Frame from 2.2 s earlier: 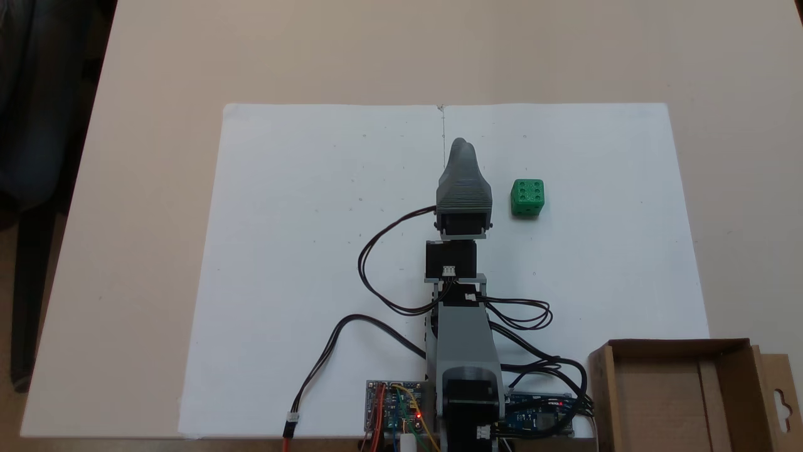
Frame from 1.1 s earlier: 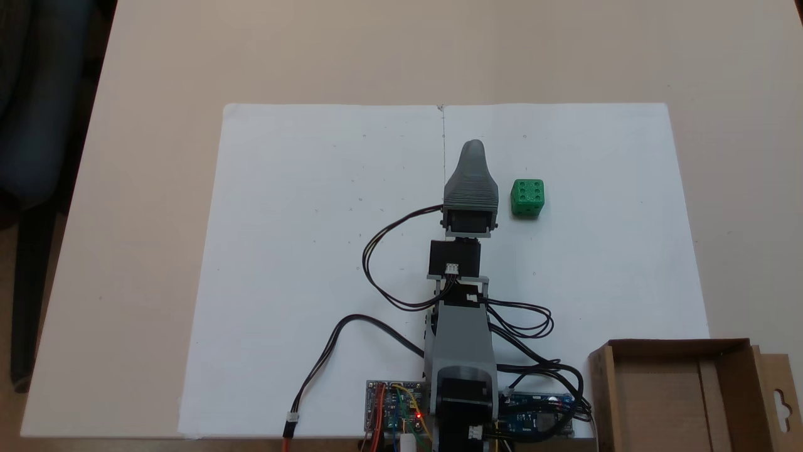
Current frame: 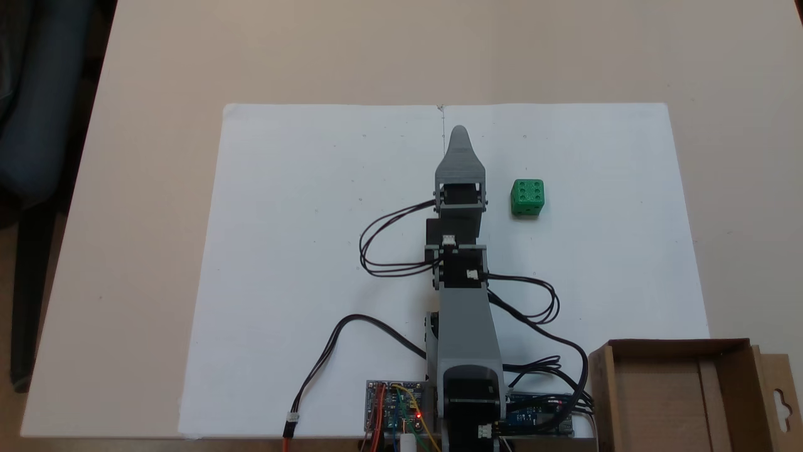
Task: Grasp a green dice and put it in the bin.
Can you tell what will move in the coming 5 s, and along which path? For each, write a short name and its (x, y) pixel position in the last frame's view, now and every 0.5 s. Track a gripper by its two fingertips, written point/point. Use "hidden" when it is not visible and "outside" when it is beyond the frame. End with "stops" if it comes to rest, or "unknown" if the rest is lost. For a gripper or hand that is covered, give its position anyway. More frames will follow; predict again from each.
gripper: (458, 109)/(454, 135) (454, 66)/(451, 109) (453, 130)/(452, 179) (465, 128)/(465, 176) (483, 123)/(483, 171) (507, 111)/(502, 160) (551, 111)/(545, 158) (560, 116)/(557, 162) (560, 116)/(557, 162) (550, 127)/(549, 170) (549, 130)/(548, 171)

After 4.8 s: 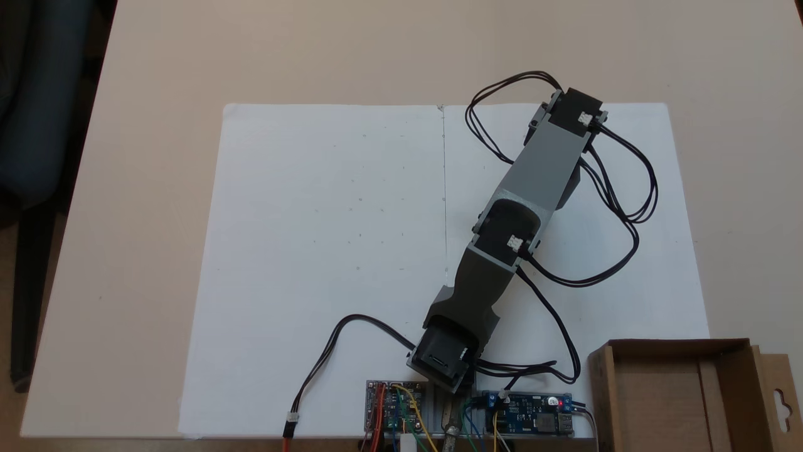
gripper: (547, 133)/(546, 174) (545, 138)/(543, 179) (540, 148)/(539, 188) (540, 148)/(539, 188) (539, 151)/(537, 190) (538, 158)/(537, 190) (540, 166)/(540, 186) (562, 99)/(556, 122) (604, 126)/(593, 148) (769, 322)/(738, 328) outside/(759, 397)

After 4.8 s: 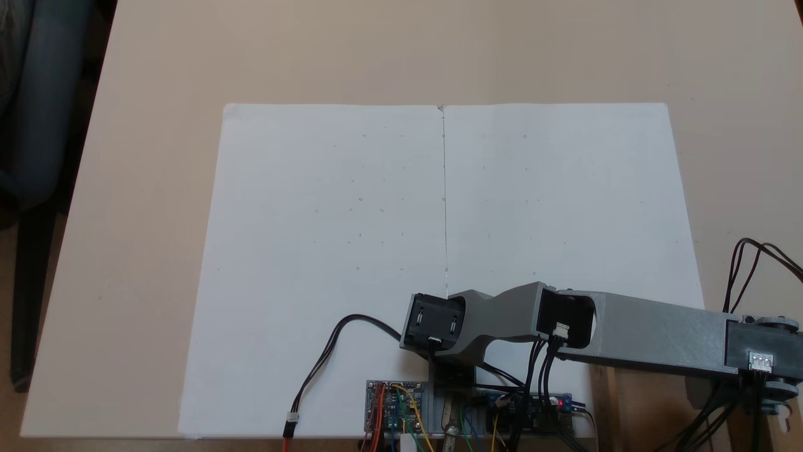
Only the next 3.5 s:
gripper: (789, 396)/(756, 397) outside/(761, 375) (683, 50)/(644, 96) (532, 16)/(517, 67) (487, 128)/(478, 170) (447, 167)/(445, 202) (446, 153)/(442, 180) (460, 145)/(454, 162)

